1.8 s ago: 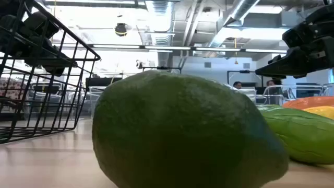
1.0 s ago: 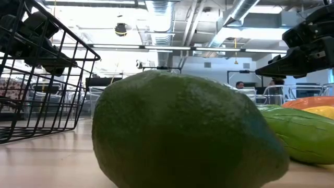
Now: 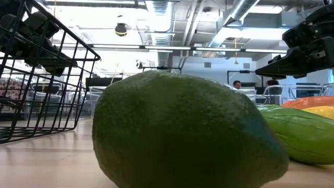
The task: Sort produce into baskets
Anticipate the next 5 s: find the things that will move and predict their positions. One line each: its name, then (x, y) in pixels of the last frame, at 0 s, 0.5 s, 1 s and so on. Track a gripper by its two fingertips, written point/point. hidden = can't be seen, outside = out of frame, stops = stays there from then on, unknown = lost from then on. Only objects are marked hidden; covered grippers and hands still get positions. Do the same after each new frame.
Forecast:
robot's right gripper: (259, 72)/(255, 74) (257, 68)/(253, 70) (254, 31)/(249, 39) (249, 24)/(242, 43) (252, 13)/(242, 34) (248, 2)/(246, 24) (238, 34)/(247, 54) (269, 73)/(289, 84) (282, 72)/(300, 86) (298, 87)/(317, 102) (305, 98)/(325, 111)

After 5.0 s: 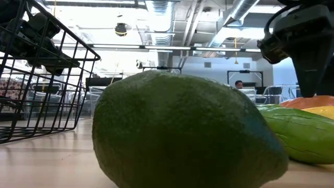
orange sweet potato: (311, 107) (310, 107) (309, 107) (303, 71) (264, 38) (237, 49) (230, 78) hidden hidden hidden hidden
robot's left gripper: (78, 66)/(78, 66) (78, 66)/(78, 66) (78, 66)/(78, 66) (78, 66)/(78, 66) (78, 66)/(78, 66) (79, 66)/(79, 66) (79, 66)/(79, 66) (79, 66)/(79, 66) (79, 65)/(79, 65) (89, 21)/(86, 16) (114, 22)/(112, 14)
robot's right gripper: (305, 98)/(325, 111) (302, 125)/(318, 129) (304, 126)/(317, 129) (302, 89)/(315, 97) (242, 25)/(255, 42) (221, 55)/(233, 60) (221, 85)/(232, 84) (222, 100)/(234, 97) (222, 101)/(236, 97) (210, 69)/(223, 69) (200, 28)/(212, 38)

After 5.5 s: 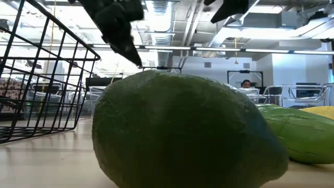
robot's left gripper: (141, 66)/(140, 64) (133, 106)/(132, 107) (136, 108)/(136, 109) (136, 107)/(138, 109) (143, 107)/(149, 109) (139, 109)/(149, 110) (139, 108)/(150, 109) (138, 119)/(150, 120) (138, 119)/(144, 120) (141, 97)/(148, 93) (149, 43)/(155, 33)
robot's right gripper: (205, 4)/(212, 22) outside/(215, 15) outside/(216, 15) outside/(216, 15) outside/(216, 15) outside/(216, 15) outside/(216, 15) outside/(216, 12) outside/(231, 16) (240, 3)/(241, 20) (236, 7)/(239, 23)

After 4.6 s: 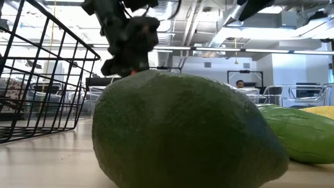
red-orange carrot: (146, 79) (160, 30) (172, 53) hidden hidden hidden hidden hidden hidden hidden hidden
robot's left gripper: (142, 87)/(149, 81) (155, 37)/(161, 27) (167, 61)/(172, 58) (164, 80)/(170, 79) (162, 80)/(170, 78) (168, 81)/(175, 75) (179, 48)/(181, 39) (171, 52)/(162, 45) (165, 91)/(153, 90) (173, 102)/(160, 102) (165, 128)/(150, 130)
robot's right gripper: (239, 5)/(240, 21) (236, 7)/(238, 23) (234, 10)/(237, 25) (233, 12)/(236, 26) (233, 12)/(236, 26) (233, 12)/(236, 26) (233, 12)/(236, 26) (231, 9)/(234, 24) (224, 2)/(229, 20) stops

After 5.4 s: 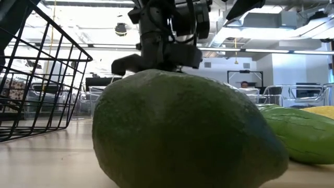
red-orange carrot: hidden hidden (168, 49) (166, 69) hidden hidden hidden hidden hidden hidden hidden
light green cucumber: (259, 117) (259, 117) (259, 117) (259, 117) (259, 117) (259, 117) (259, 117) (259, 117) (263, 115) (262, 98) (260, 79)
robot's left gripper: (164, 118)/(159, 119) (166, 72)/(161, 71) (166, 49)/(165, 48) (161, 75)/(161, 75) (162, 72)/(163, 74) (158, 60)/(159, 57) (152, 28)/(152, 22) (135, 28)/(134, 20) (133, 33)/(130, 22) (134, 31)/(130, 20) (133, 28)/(128, 15)
robot's right gripper: (223, 1)/(228, 19) (223, 1)/(228, 19) (223, 1)/(228, 19) (222, 1)/(228, 19) outside/(229, 20) outside/(237, 23) (226, 55)/(247, 70) (229, 96)/(253, 102) (231, 122)/(250, 121) (232, 96)/(244, 99) (236, 55)/(246, 61)

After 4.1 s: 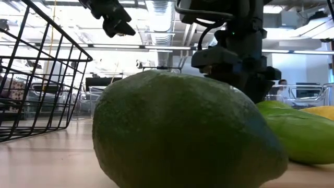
light green cucumber: (264, 114) (262, 95) (259, 75) (257, 55) (264, 64) hidden hidden hidden hidden hidden hidden
robot's left gripper: (134, 33)/(131, 21) (134, 30)/(130, 19) (134, 25)/(129, 12) (136, 21)/(131, 7) (136, 21)/(131, 7) (136, 22)/(131, 8) (137, 23)/(133, 11) stops
robot's right gripper: (229, 121)/(248, 121) (233, 88)/(244, 91) (238, 49)/(248, 55) (245, 53)/(255, 54) (253, 64)/(261, 62) (255, 75)/(264, 71) (256, 74)/(266, 71) (254, 65)/(264, 66) (246, 54)/(254, 60) (265, 30)/(269, 44) (274, 10)/(274, 32)

